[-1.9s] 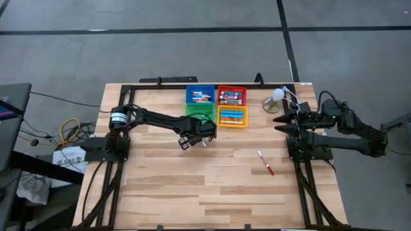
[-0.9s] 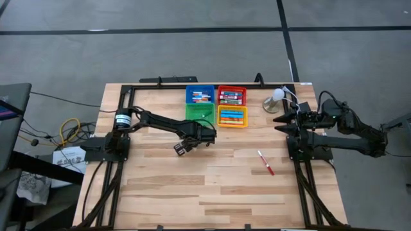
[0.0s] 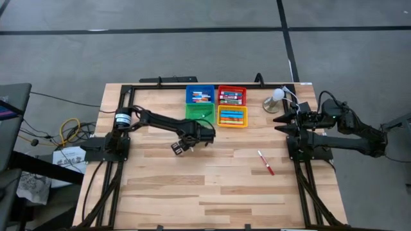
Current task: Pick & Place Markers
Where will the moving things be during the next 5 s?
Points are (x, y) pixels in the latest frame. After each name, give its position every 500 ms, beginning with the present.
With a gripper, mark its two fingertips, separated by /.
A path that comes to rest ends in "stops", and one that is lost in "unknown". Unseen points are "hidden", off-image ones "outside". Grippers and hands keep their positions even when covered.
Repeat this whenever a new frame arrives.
white marker with dark blue cap: (189, 141) (190, 141) (190, 141) (190, 141) (190, 141) (192, 140) (191, 142) (191, 148) (194, 144) (201, 140) (205, 138)
robot's left gripper: (186, 145)/(190, 142) (186, 142)/(190, 140) (186, 141)/(191, 139) (186, 141)/(191, 138) (187, 141)/(192, 139) (189, 141)/(192, 139) (189, 142)/(191, 141) (190, 148)/(192, 147) (192, 150)/(194, 150) (199, 141)/(201, 142) (207, 141)/(208, 142)

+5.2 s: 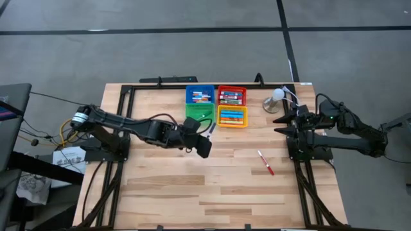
white marker with dark blue cap: (206, 137) (200, 105) (198, 97) (197, 105) (196, 113) (197, 114) (197, 116) stops
robot's left gripper: (207, 138)/(208, 140) (205, 118)/(207, 118) (200, 99)/(201, 100) (201, 100)/(202, 101) (202, 111)/(203, 112) (196, 115)/(197, 116) (198, 114)/(199, 116) (198, 113)/(200, 116) (200, 108)/(203, 112) (207, 108)/(209, 112) (207, 118)/(208, 123)

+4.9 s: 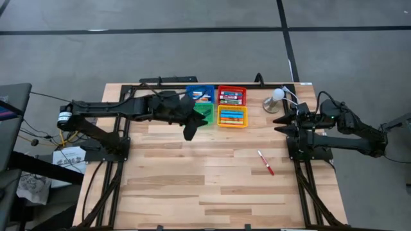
robot's left gripper: (206, 117)/(207, 122) (209, 123)/(209, 128) (188, 128)/(188, 132) (187, 133)/(188, 137) stops
robot's right gripper: (274, 129)/(273, 123) (277, 130)/(274, 123) (277, 128)/(274, 121) (258, 142)/(256, 136) (263, 161)/(264, 155) (263, 166)/(267, 161) (265, 163)/(270, 157) (264, 164)/(270, 159) (265, 164)/(270, 160) (267, 162)/(268, 161) (262, 160)/(263, 159)

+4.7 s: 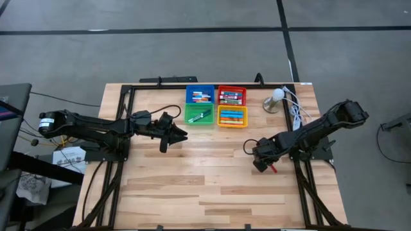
white marker with red cap: (268, 162) (254, 155) (241, 148) (230, 142) (218, 138) (207, 137) (202, 138) (196, 138) stops
robot's left gripper: (188, 135)/(188, 138) (188, 134)/(188, 138) (189, 133)/(188, 136) (189, 128)/(189, 131) (193, 126)/(192, 128) (200, 129)/(200, 131) stops
robot's right gripper: (266, 161)/(267, 161) (256, 159)/(257, 159) (238, 152)/(238, 152) (230, 140)/(231, 139) (218, 138)/(218, 138) (203, 137)/(204, 136) (195, 141)/(196, 140) (195, 139)/(196, 138) (196, 140)/(196, 138) (198, 142)/(198, 138) (202, 135)/(202, 131)

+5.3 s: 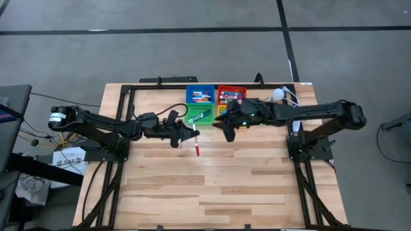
white marker with red cap: (196, 140) (195, 137) (197, 128) (199, 119) (200, 112) stops
robot's left gripper: (200, 133)/(199, 133) (199, 131)/(199, 132) (199, 121)/(199, 122) (205, 119)/(206, 120) (208, 108)/(209, 109) (205, 110)/(205, 111) (205, 110)/(205, 111) (205, 114)/(205, 115) (206, 109)/(206, 114) (203, 94)/(204, 101) (187, 96)/(187, 104)
robot's right gripper: (212, 127)/(213, 122) (229, 122)/(230, 118) (236, 124)/(237, 120) (240, 124)/(240, 120) (240, 122)/(240, 119) (240, 119)/(241, 115) stops

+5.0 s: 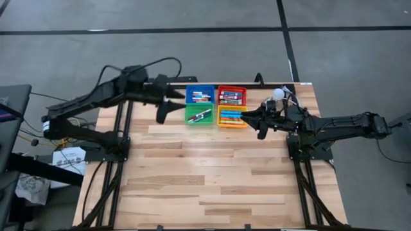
robot's left gripper: (187, 96)/(187, 104) (176, 120)/(174, 129) (165, 129)/(163, 138) (156, 131)/(154, 139) (158, 135)/(155, 143) (157, 133)/(155, 142) (159, 132)/(158, 140) (162, 129)/(162, 136) stops
robot's right gripper: (240, 117)/(241, 114) (240, 119)/(241, 115) (249, 115)/(249, 111) (258, 118)/(257, 114) (260, 122)/(259, 118) (269, 122)/(268, 118) (267, 129)/(266, 124) (263, 126)/(263, 121) stops

